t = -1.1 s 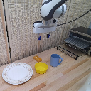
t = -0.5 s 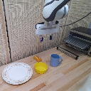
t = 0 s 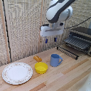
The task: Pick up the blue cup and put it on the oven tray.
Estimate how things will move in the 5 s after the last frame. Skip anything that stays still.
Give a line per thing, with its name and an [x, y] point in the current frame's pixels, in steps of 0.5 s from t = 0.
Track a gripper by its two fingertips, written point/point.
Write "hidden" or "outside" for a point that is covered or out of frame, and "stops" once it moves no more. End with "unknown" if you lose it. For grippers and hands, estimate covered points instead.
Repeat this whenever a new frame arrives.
blue cup: [55, 60] [55, 60] [55, 60] [55, 60] [55, 60] [54, 60] [53, 59] [52, 57] [53, 47] [53, 38] [56, 34]
gripper: [55, 41]/[47, 42] [59, 44]/[52, 45] [60, 47]/[53, 49] [63, 51]/[56, 53] [62, 55]/[55, 56] [61, 57]/[54, 59] [58, 59]/[56, 60] [56, 55]/[56, 55] [57, 45]/[56, 45] [56, 37]/[56, 37] [60, 32]/[60, 32]

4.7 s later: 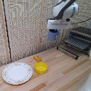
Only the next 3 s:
blue cup: [53, 35] [59, 34] [65, 33] [70, 33] [74, 36] [75, 38] [75, 40]
gripper: [57, 35]/[56, 35] [63, 31]/[62, 31] [69, 31]/[69, 31] [74, 34]/[74, 34] [79, 35]/[79, 35] [81, 38]/[80, 38] [81, 38]/[80, 37]

